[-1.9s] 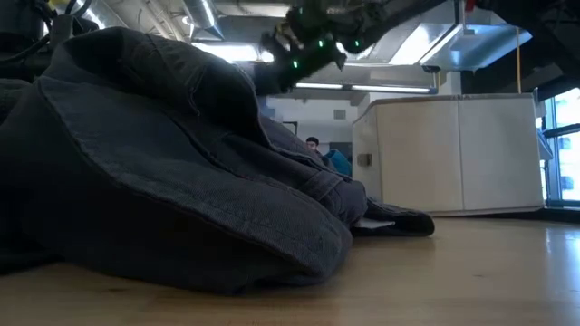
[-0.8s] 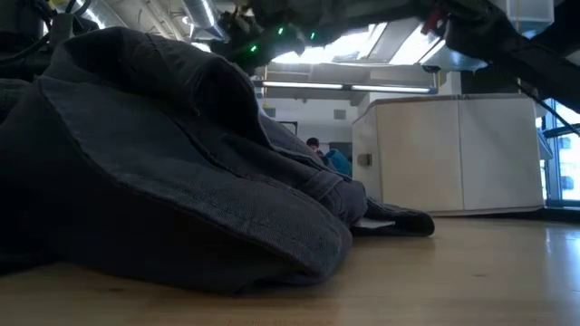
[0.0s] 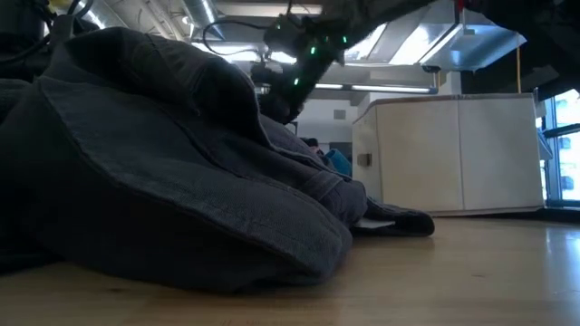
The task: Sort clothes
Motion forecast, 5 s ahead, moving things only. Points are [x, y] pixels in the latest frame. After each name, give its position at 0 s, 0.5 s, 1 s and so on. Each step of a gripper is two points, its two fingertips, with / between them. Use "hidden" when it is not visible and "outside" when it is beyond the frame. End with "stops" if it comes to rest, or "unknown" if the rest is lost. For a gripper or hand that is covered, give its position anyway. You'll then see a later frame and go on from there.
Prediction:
robot's left gripper: [157, 81]/[157, 80] [157, 82]/[157, 81] [157, 82]/[157, 81] [157, 82]/[157, 82] [156, 89]/[156, 89] [156, 89]/[156, 89] [156, 89]/[156, 89] [156, 86]/[156, 86] [156, 87]/[156, 86] [156, 86]/[156, 86] [157, 67]/[157, 67]
robot's right gripper: [254, 141]/[264, 137] [251, 135]/[261, 131] [235, 68]/[235, 68] [193, 54]/[194, 54] [223, 66]/[234, 66] [266, 107]/[273, 107] [259, 147]/[269, 143] [245, 154]/[257, 149] [243, 134]/[249, 130] [219, 61]/[219, 61] [207, 71]/[214, 71]

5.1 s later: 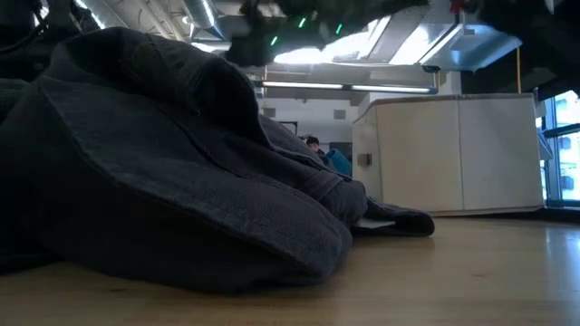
teal cloth: [333, 170] [333, 170] [333, 170] [333, 170] [332, 176] [332, 177] [326, 167] [305, 135] [281, 97] [257, 60] [237, 58]
robot's left gripper: [156, 56]/[156, 56] [160, 64]/[156, 49] [170, 67]/[168, 54] [181, 79]/[180, 68] [182, 77]/[181, 66] [185, 72]/[183, 61] [187, 71]/[188, 62] [193, 62]/[198, 55] [186, 70]/[191, 65] [170, 62]/[174, 55] [161, 64]/[165, 57]
robot's right gripper: [215, 62]/[224, 62] [296, 5]/[296, 14] [316, 102]/[313, 100] [300, 166]/[302, 157] [302, 208]/[301, 198] [305, 210]/[305, 208] [294, 172]/[294, 171] [287, 140]/[287, 139] [272, 91]/[272, 91] [255, 37]/[256, 37] [246, 17]/[247, 17]

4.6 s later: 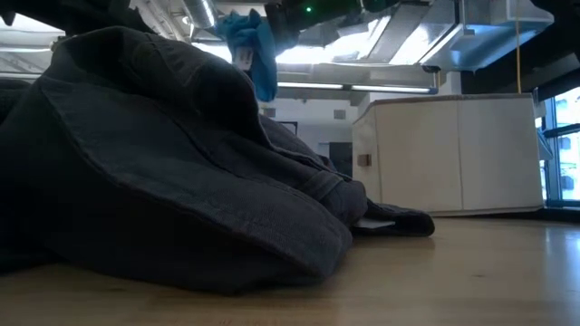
teal cloth: [252, 53] [234, 59] [216, 66] [205, 71] hidden hidden hidden hidden hidden hidden hidden
robot's left gripper: [168, 59]/[172, 53] [160, 65]/[164, 58] [157, 68]/[161, 62] [158, 69]/[161, 61] [157, 71]/[160, 65] [155, 74]/[159, 68] [155, 74]/[159, 68] [155, 74]/[159, 68] [155, 74]/[159, 68] [155, 75]/[159, 68] [152, 82]/[155, 75]
robot's right gripper: [254, 34]/[255, 34] [241, 12]/[242, 13] [219, 50]/[220, 50] [214, 58]/[225, 61] [263, 82]/[269, 84] [242, 129]/[249, 127] [237, 117]/[242, 115] [225, 54]/[225, 54] [205, 63]/[207, 63] [203, 70]/[214, 72] [217, 62]/[228, 63]

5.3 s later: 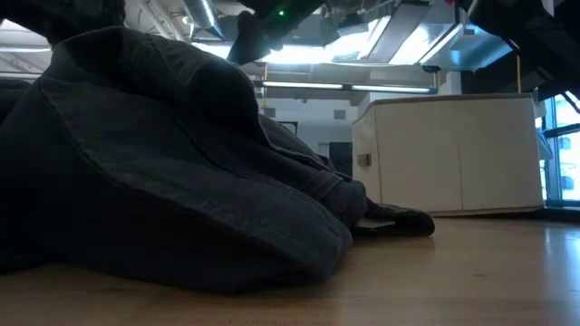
dark gray jeans: [177, 177] [177, 177] [177, 177] [177, 177] [177, 177] [177, 177] [177, 177] [181, 177] [194, 182] [204, 185] [193, 182]
robot's left gripper: [156, 77]/[157, 67] [192, 61]/[197, 53] [179, 100]/[188, 100] [192, 36]/[190, 22] [180, 64]/[174, 47] [178, 122]/[172, 107] [191, 169]/[185, 161] [201, 171]/[194, 164] [219, 195]/[214, 192] [231, 204]/[227, 201] [240, 196]/[238, 192]
robot's right gripper: [227, 62]/[237, 65] [260, 34]/[266, 39] [300, 51]/[302, 59] [304, 36]/[299, 49] [331, 71]/[318, 82] [328, 91]/[319, 104] [303, 82]/[299, 96] [304, 99]/[300, 110] [291, 154]/[286, 155] [295, 180]/[288, 176] [278, 239]/[277, 229]

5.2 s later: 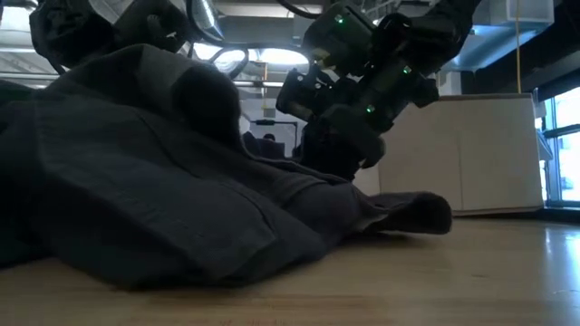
dark gray jeans: [186, 181] [182, 180] [216, 165] [233, 114] [236, 69] [238, 47] [232, 37] [210, 54] [195, 70] [195, 82] [195, 87]
robot's left gripper: [241, 194]/[239, 190] [218, 165]/[215, 157] [181, 99]/[175, 88] [162, 95]/[156, 84] [158, 68]/[153, 55] [157, 69]/[152, 57] [157, 69]/[153, 57] [158, 69]/[153, 57] [159, 70]/[156, 58] [162, 65]/[158, 53] [188, 44]/[192, 38]
robot's right gripper: [284, 243]/[282, 237] [285, 243]/[284, 241] [292, 164]/[292, 163] [273, 67]/[273, 67] outside outside outside outside [223, 80]/[226, 79] [222, 66]/[237, 66] [261, 8]/[274, 5]

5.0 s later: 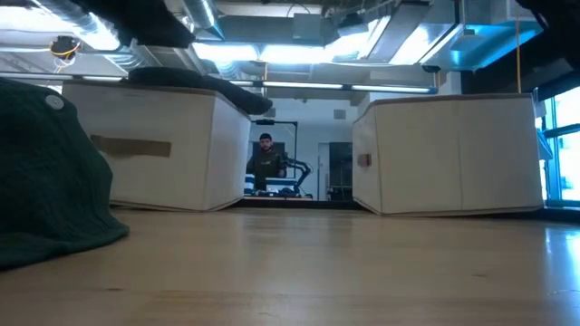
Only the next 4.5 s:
dark gray jeans: [195, 87] [206, 95] hidden hidden hidden hidden hidden hidden hidden hidden
dark green garment: [36, 177] [36, 177] [36, 177] [36, 177] [36, 177] [36, 177] [38, 176] [47, 172] [56, 168] [63, 165]
robot's left gripper: [188, 45]/[193, 40] [199, 90]/[206, 87] [166, 154]/[175, 154] [173, 95]/[181, 92] [169, 61]/[172, 49] [130, 66]/[126, 50] [92, 73]/[82, 56] [93, 71]/[81, 55] [94, 72]/[81, 56] [110, 68]/[98, 54]
robot's right gripper: [263, 5]/[276, 3] [290, 6]/[301, 8] [293, 11]/[302, 15] [290, 6]/[298, 15] outside/[284, 11] [216, 22]/[222, 51] [115, 37]/[146, 79] [32, 69]/[85, 105] [10, 104]/[46, 119] [78, 89]/[85, 91]

